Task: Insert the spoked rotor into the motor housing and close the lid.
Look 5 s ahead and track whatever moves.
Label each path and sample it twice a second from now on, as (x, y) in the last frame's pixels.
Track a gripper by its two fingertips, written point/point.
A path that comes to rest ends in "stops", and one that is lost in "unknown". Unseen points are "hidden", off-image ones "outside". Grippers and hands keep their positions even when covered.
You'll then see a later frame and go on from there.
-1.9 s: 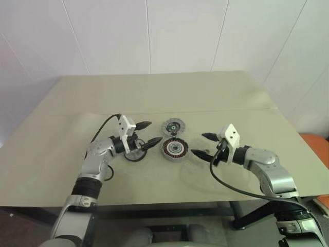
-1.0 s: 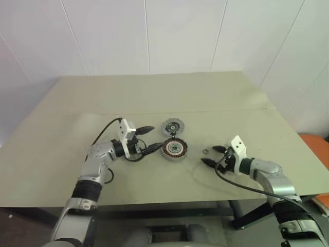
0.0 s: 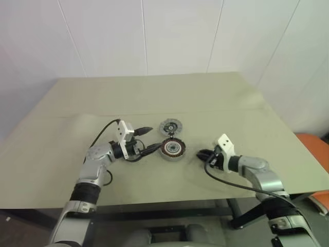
small metal ring: (202, 153) (181, 147) (173, 146) (172, 147) hidden hidden hidden hidden (171, 147) stops
left gripper: (153, 128)/(162, 144) (143, 133)/(153, 148) (140, 135)/(150, 149) (141, 135)/(151, 150) (142, 136)/(151, 151) (143, 137)/(151, 152) (142, 139)/(151, 155) (141, 142)/(150, 157) stops
right gripper: (199, 151)/(196, 155) (180, 145)/(177, 149) (172, 144)/(170, 147) stops

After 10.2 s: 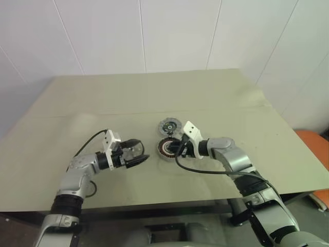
left gripper: (141, 140)/(150, 155) (141, 141)/(150, 156) (141, 141)/(150, 156) (141, 141)/(150, 156) (141, 141)/(150, 156) (141, 141)/(150, 156) (141, 142)/(150, 156) (141, 142)/(150, 156) (134, 136)/(141, 142) (125, 146)/(127, 146) (130, 148)/(130, 150)
right gripper: (170, 144)/(168, 148) (170, 144)/(168, 148) (171, 144)/(168, 148) (170, 142)/(167, 146) (169, 136)/(165, 141) (170, 136)/(167, 140) (170, 140)/(169, 143) (161, 150)/(160, 152) (174, 138)/(173, 139) (188, 147)/(188, 149) (191, 148)/(191, 150)

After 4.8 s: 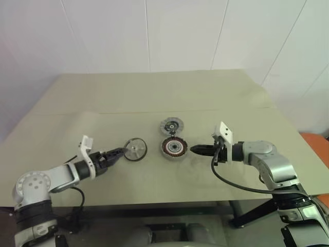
spoked rotor: (135, 149) (136, 149) (139, 148) (137, 148) (147, 125) (171, 142) (173, 142) (174, 143) (175, 143) (172, 144) (170, 150)
round gray lid: (172, 126) (172, 126) (172, 126) (172, 126) (172, 126) (172, 126) (172, 126) (172, 126) (172, 126) (177, 129) (185, 133)
left gripper: (127, 149)/(128, 150) (133, 148)/(132, 150) (136, 145)/(135, 147) (131, 147)/(130, 148) (137, 126)/(138, 129) (162, 138)/(161, 140) (164, 138)/(164, 140) (166, 138)/(166, 140) (167, 139)/(167, 141) (172, 136)/(172, 138) (168, 144)/(167, 146)
right gripper: (190, 148)/(190, 150) (192, 148)/(192, 149) (193, 148)/(193, 149) (193, 148)/(193, 149) (202, 144)/(202, 146) (208, 148)/(208, 149) stops

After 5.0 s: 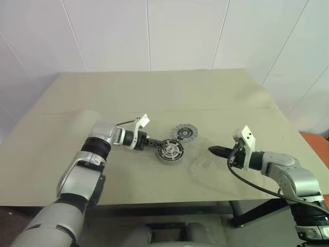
spoked rotor: (170, 150) (174, 151) (174, 151) (173, 150) (173, 150) (173, 150) (172, 150) (172, 150) (172, 150) (172, 150) (177, 143)
motor housing with copper coils: (170, 152) (174, 152) (174, 152) (173, 152) (173, 152) (173, 152) (172, 152) (172, 152) (172, 152) (172, 152) (177, 144)
left gripper: (168, 144)/(167, 146) (189, 134)/(189, 136) (186, 141)/(186, 143) (184, 148)/(184, 149) (176, 148)/(176, 150) (159, 144)/(159, 145) (144, 143)/(144, 145) (144, 147)/(144, 148) stops
right gripper: (208, 148)/(208, 149) (206, 147)/(206, 148) (204, 146)/(204, 148) (203, 145)/(203, 147) (201, 144)/(201, 147) (196, 144)/(195, 150) (189, 142)/(188, 156) (186, 143)/(187, 170) (184, 143)/(186, 167) (184, 143)/(185, 158) (182, 141)/(181, 154)

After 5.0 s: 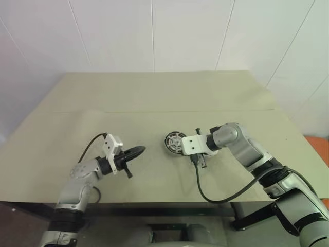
spoked rotor: (177, 143) (174, 145) (175, 145) (176, 144) (178, 142) (179, 141) (180, 147) (179, 153) stops
motor housing with copper coils: (177, 144) (174, 147) (175, 147) (176, 146) (178, 144) (179, 143) (180, 149) (179, 155) stops
round gray lid: hidden (197, 138) hidden hidden hidden hidden hidden hidden hidden hidden (206, 152)
left gripper: (145, 147)/(145, 149) (146, 147)/(147, 149) (147, 147)/(148, 149) (147, 147)/(148, 148) (147, 146)/(148, 148) (147, 146)/(148, 148) (147, 146)/(148, 148) (148, 146)/(148, 148) (148, 149)/(149, 151) (148, 154)/(149, 156) (150, 157)/(150, 159)
right gripper: (182, 141)/(181, 154) (187, 144)/(187, 164) (183, 137)/(180, 150) (184, 137)/(181, 148) (184, 138)/(181, 150) (184, 140)/(181, 151) (187, 144)/(185, 156) (187, 150)/(188, 164) (184, 150)/(186, 163) (179, 147)/(184, 159) (190, 134)/(195, 144)

